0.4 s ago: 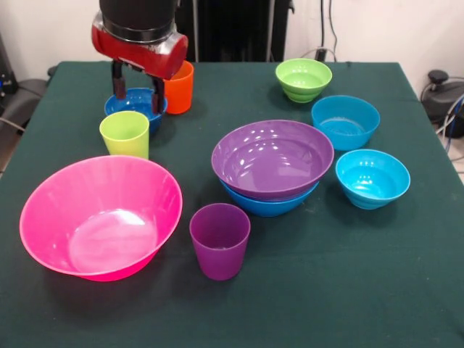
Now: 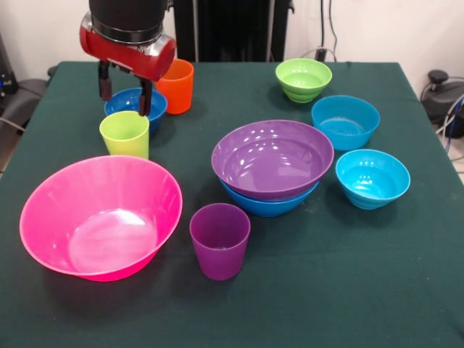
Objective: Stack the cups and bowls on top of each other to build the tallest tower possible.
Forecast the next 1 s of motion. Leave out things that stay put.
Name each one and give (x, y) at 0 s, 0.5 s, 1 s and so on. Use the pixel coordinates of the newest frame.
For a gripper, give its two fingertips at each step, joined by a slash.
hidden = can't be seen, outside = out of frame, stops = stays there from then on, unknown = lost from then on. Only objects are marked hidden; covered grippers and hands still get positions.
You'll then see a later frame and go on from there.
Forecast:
gripper: (139, 114)/(111, 102) (144, 124)/(116, 113) (159, 131)/(131, 122)

